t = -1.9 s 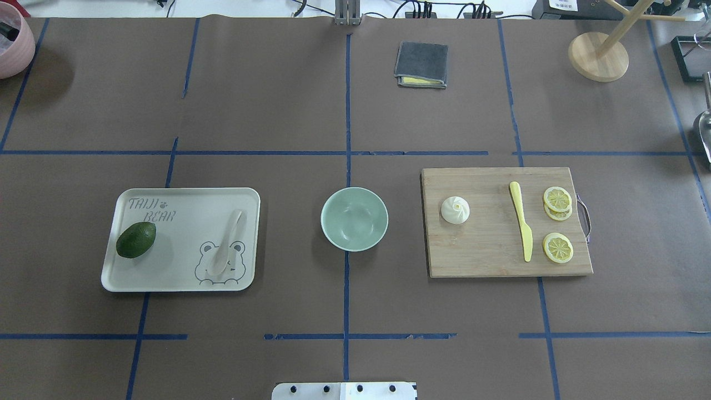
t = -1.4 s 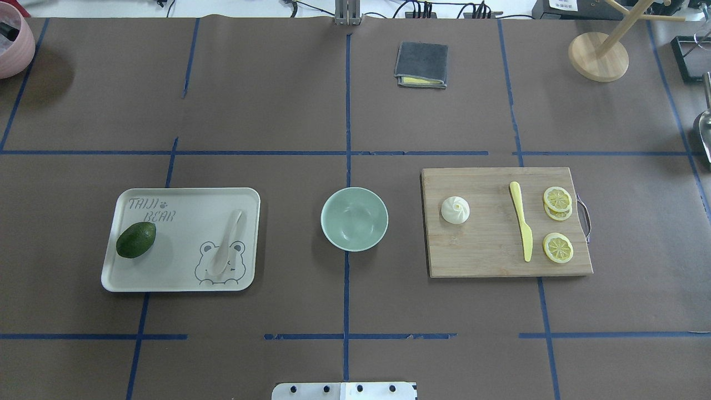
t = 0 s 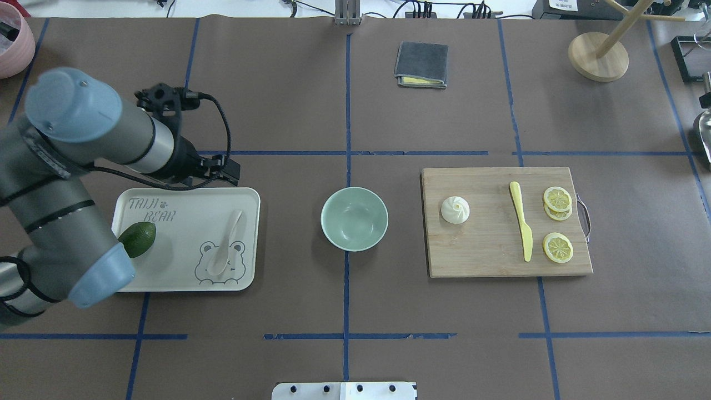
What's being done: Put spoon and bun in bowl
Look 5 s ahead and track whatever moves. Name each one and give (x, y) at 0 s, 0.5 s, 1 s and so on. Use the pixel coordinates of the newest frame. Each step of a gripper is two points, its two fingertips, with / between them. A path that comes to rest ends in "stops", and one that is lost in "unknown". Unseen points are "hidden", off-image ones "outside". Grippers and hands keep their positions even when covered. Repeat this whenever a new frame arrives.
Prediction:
white soup spoon: (226, 247) (226, 247) (226, 247) (226, 247) (226, 247) (226, 247) (226, 247) (224, 237) (221, 223) (247, 209) (306, 198)
robot's left gripper: (188, 178)/(230, 178) (218, 212)/(257, 211) (216, 219)/(253, 219) (217, 225)/(252, 225) (216, 227)/(249, 227) (214, 230)/(243, 230) (220, 231)/(238, 231) (224, 230)/(233, 230) (217, 222)/(224, 222) (238, 187)/(246, 185) (298, 183)/(305, 180)
robot's right gripper: (706, 103)/outside (663, 96)/(708, 101) (652, 96)/(696, 102) (628, 101)/(672, 107) (610, 100)/(654, 107) (609, 100)/(653, 107) (609, 99)/(653, 107) (609, 99)/(653, 106) (606, 101)/(650, 108) (546, 121)/(591, 128) (471, 162)/(514, 167)

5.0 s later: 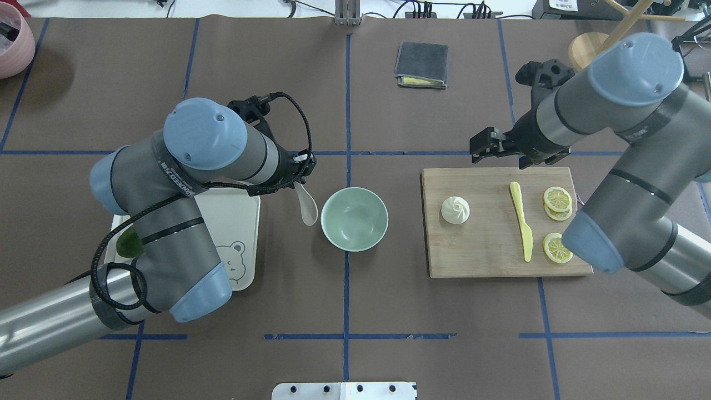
white soup spoon: (303, 197) (343, 214) (348, 217) (346, 214) stops
white steamed bun: (454, 210) (454, 210) (454, 210) (454, 210) (454, 210) (450, 207) (443, 203) (435, 199) (399, 198) (359, 202) (356, 225)
robot's left gripper: (295, 182)/(302, 179) (332, 199)/(339, 196) (338, 200)/(346, 196) (309, 176)/(342, 155) (291, 159)/(328, 134) (270, 147)/(308, 123) (221, 126)/(263, 108) (111, 101)/(158, 99) outside/(32, 107) outside outside
robot's right gripper: (475, 159)/(518, 165) (445, 188)/(487, 192) (438, 189)/(480, 192) (436, 189)/(478, 191) (439, 191)/(477, 194) (439, 198)/(473, 201) (449, 203)/(455, 204) (435, 190)/(441, 190) (393, 183)/(397, 183) (358, 193)/(362, 193) (344, 193)/(364, 195)

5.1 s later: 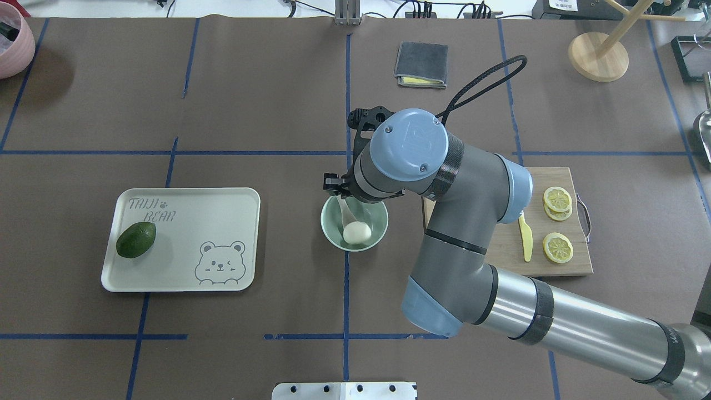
robot's right gripper: (340, 193)/(367, 195) (353, 171)/(398, 176) (454, 133)/(500, 130) (558, 109)/(603, 103) (662, 112)/(706, 105) outside outside outside outside stops

